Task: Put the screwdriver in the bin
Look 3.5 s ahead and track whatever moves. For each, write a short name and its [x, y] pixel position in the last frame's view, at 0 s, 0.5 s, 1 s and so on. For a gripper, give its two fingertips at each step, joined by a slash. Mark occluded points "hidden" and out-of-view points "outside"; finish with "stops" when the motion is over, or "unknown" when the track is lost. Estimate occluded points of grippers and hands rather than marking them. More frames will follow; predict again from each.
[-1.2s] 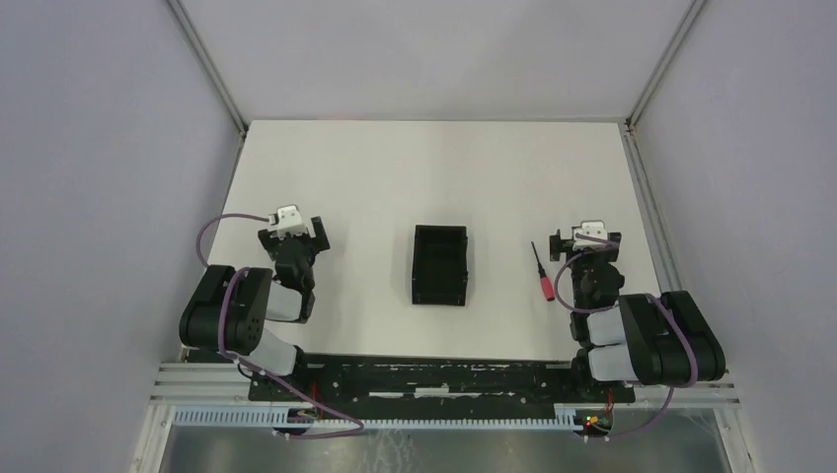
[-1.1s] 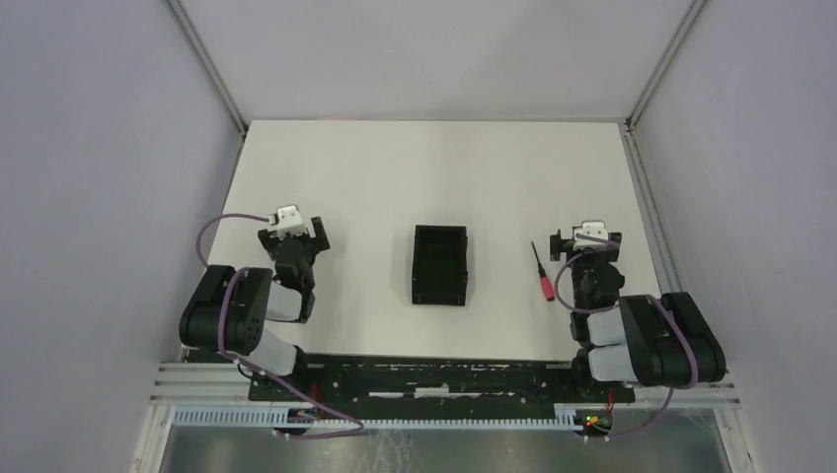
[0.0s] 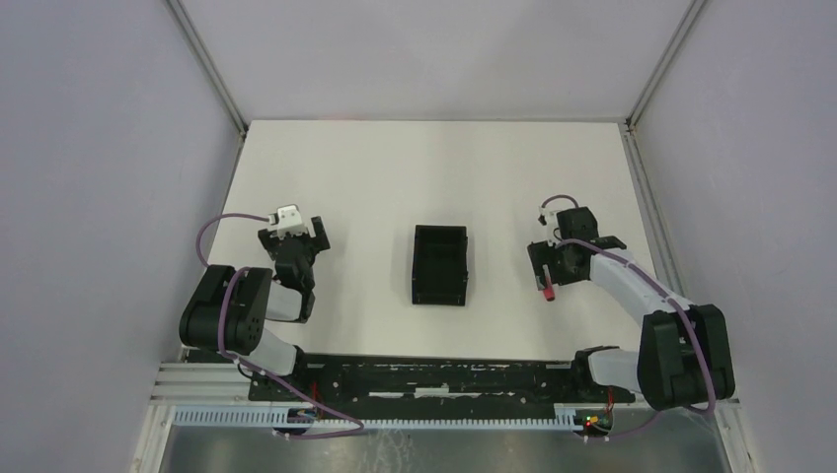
red-handled screwdriver: [543, 273] [541, 247] [510, 229] [447, 253] [443, 265] stops
right gripper: [538, 284]/[557, 280] [538, 262]/[552, 259] [510, 248]/[521, 246] [451, 273]/[462, 268] [437, 278]/[460, 270] [458, 256]/[500, 245] [517, 227]/[575, 221] [535, 236]/[595, 236]

